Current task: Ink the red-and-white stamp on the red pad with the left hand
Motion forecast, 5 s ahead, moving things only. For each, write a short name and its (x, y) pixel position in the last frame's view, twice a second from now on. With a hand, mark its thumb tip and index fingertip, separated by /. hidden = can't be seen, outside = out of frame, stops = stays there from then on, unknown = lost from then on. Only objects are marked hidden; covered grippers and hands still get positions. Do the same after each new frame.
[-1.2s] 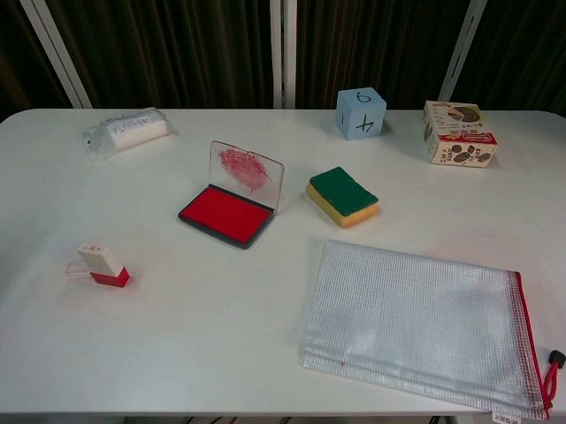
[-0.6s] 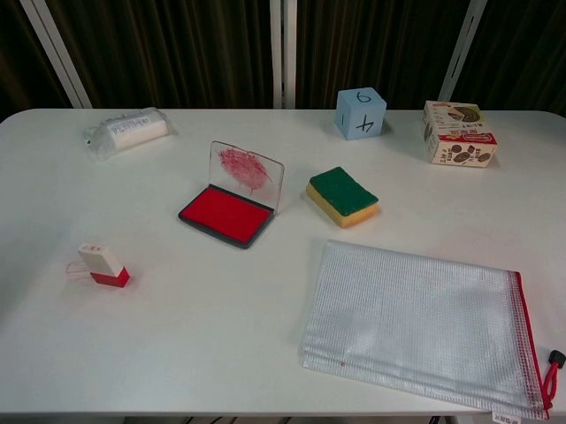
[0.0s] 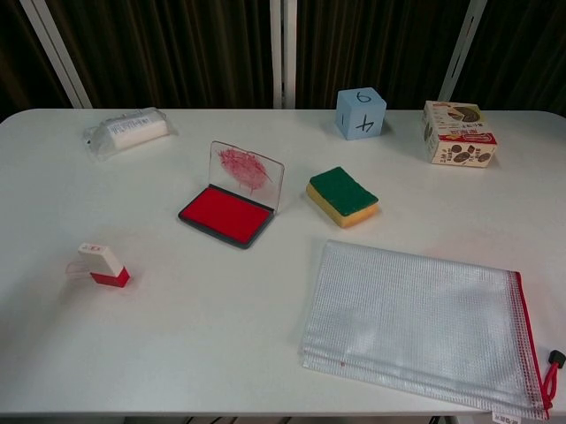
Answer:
red-and-white stamp: (104, 266) (104, 266) (104, 266) (104, 266) (106, 264) (107, 263) (113, 229) (174, 191) (214, 185) (221, 189) (223, 194)
left robot hand: outside (5, 272)/(72, 180) (86, 264)/(121, 223) (95, 268)/(118, 240) (101, 266)/(114, 249) (103, 267)/(110, 252) (111, 231)/(117, 215) (175, 191)/(181, 175) (216, 185)/(221, 169) (224, 190)/(228, 174) (225, 196)/(230, 179)

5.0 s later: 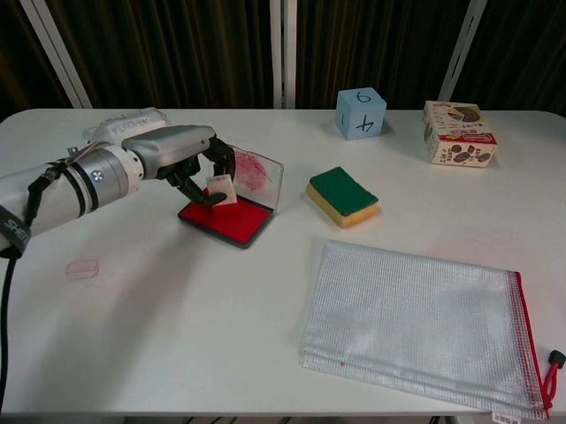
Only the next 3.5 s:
red-and-white stamp: (223, 194) (119, 157) (41, 221) (46, 250) (52, 257) stops
left robot hand: (225, 196)/(230, 179) (119, 157)/(124, 140) (40, 223)/(44, 205) (44, 252)/(49, 236) (50, 259)/(55, 242) (50, 262)/(62, 242) (29, 261)/(48, 208) (0, 256)/(14, 163)

